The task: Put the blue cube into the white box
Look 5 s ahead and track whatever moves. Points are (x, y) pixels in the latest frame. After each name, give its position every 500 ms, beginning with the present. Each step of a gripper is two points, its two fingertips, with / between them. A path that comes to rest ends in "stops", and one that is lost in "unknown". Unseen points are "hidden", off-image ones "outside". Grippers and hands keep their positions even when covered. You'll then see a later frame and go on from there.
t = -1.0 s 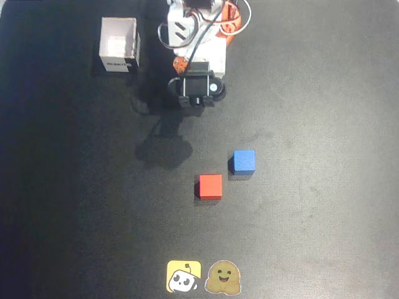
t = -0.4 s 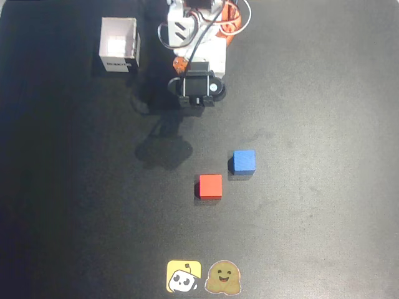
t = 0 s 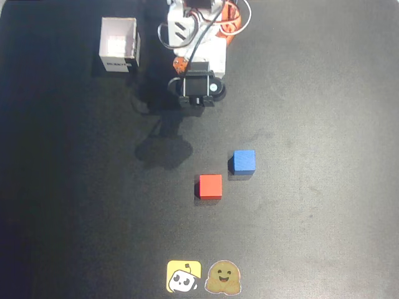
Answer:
blue cube: (244, 162) (244, 162) (244, 162) hidden hidden hidden (244, 162) (244, 162) (243, 162) (244, 161) (205, 126)
robot gripper: (198, 103)/(204, 104) (198, 103)/(204, 104) (200, 107)/(206, 107) (213, 130)/(227, 129) (225, 154)/(248, 151) (220, 162)/(258, 161) (223, 170)/(259, 166) (226, 174)/(259, 169) (226, 174)/(256, 169) (233, 173)/(255, 169) (193, 135)/(214, 136)

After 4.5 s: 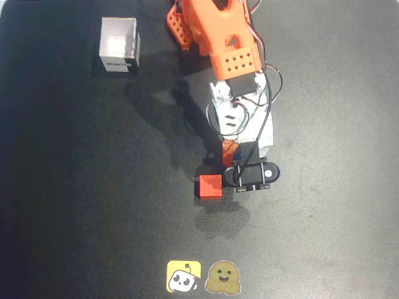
blue cube: (244, 161) (205, 126) (167, 90) (136, 60) (117, 37) (112, 31) (116, 36) (118, 40) stops
robot gripper: (233, 173)/(255, 169) (193, 135)/(214, 136) (153, 96)/(173, 102) (123, 63)/(142, 72) (106, 37)/(123, 49) (102, 29)/(119, 43) (107, 34)/(120, 46) (118, 50)/(126, 57) (158, 90)/(164, 92) (195, 104)/(201, 105) (203, 103)/(210, 104)

